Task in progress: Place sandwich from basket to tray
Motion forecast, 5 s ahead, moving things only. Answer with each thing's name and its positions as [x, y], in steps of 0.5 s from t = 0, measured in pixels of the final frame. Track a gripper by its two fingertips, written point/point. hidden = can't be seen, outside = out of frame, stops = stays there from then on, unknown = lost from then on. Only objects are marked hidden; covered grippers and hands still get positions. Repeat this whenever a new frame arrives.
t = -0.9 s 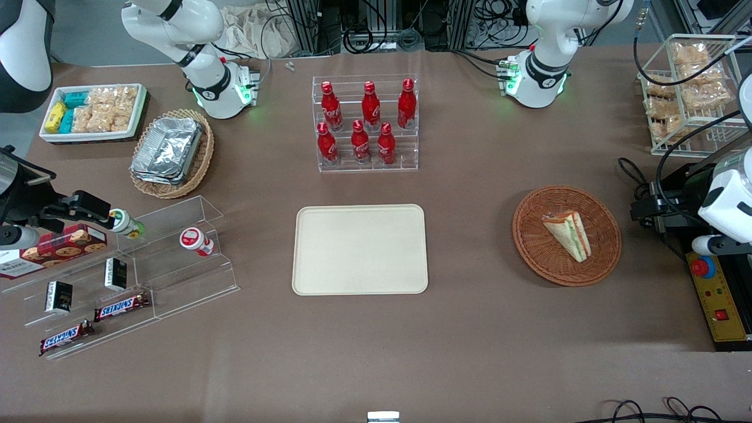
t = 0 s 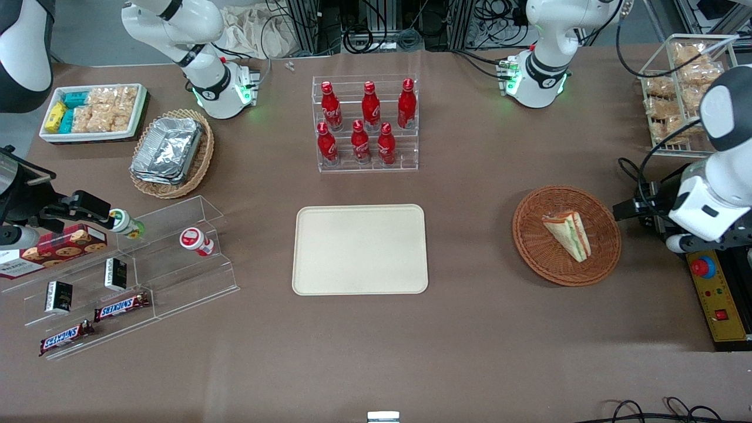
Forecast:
wrapped triangular sandwich: [570, 234] [570, 234] [570, 234] [570, 234] [573, 233] [576, 232] [574, 231] [551, 226] [529, 221] [495, 226] [454, 236]
right gripper: [613, 208]/[616, 219] [580, 201]/[584, 210] [567, 213]/[571, 222] [561, 223]/[565, 233] [565, 225]/[570, 234] [570, 226]/[574, 236] [568, 225]/[573, 236] [544, 217]/[549, 227] [520, 208]/[524, 219] [485, 216]/[492, 224] [446, 232]/[456, 237]

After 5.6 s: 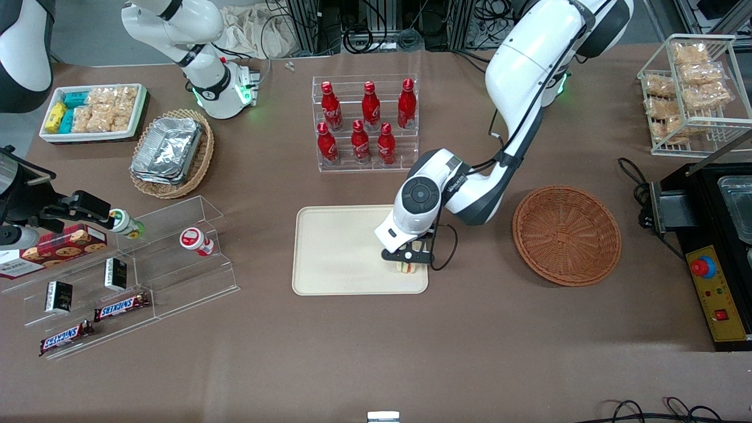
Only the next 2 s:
right gripper: [399, 250]/[414, 251] [414, 238]/[425, 244] [429, 226]/[439, 237] [509, 212]/[515, 223] [552, 204]/[556, 216]

